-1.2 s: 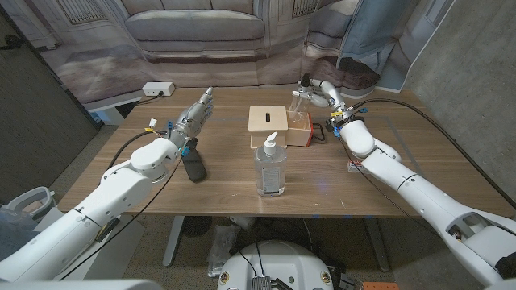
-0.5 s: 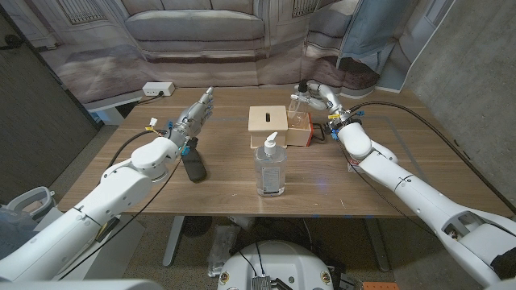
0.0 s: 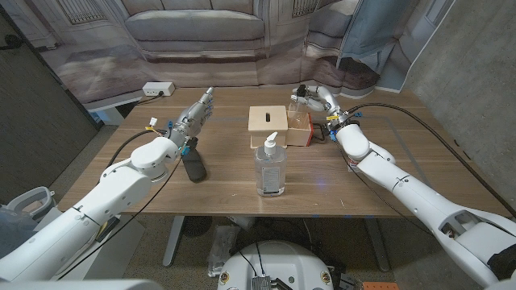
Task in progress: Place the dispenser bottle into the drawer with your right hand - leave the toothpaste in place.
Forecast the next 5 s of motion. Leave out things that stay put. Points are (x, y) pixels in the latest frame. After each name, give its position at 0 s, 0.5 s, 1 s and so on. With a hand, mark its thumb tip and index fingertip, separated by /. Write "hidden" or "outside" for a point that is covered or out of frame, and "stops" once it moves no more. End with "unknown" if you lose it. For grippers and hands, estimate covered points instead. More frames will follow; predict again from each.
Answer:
clear dispenser bottle with black pump: (298, 112) (298, 114) (298, 116) (298, 116) (299, 117) (300, 119) stops
robot's right hand: (292, 94) (292, 96) (292, 98) (293, 98) (295, 98) (295, 99) (294, 99) (294, 99) (293, 102) stops

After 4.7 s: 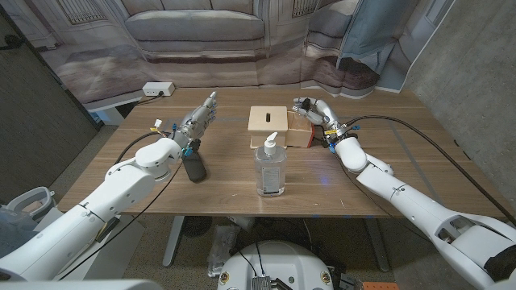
right robot hand: (293, 107)/(294, 100) (292, 106)/(294, 98) (291, 106)/(295, 96) (291, 106)/(296, 93) (290, 105)/(296, 91) (290, 104)/(296, 90) (291, 101)/(297, 87) (291, 98)/(298, 84) (292, 95)/(298, 80) (291, 92)/(298, 77) (291, 89)/(297, 74)

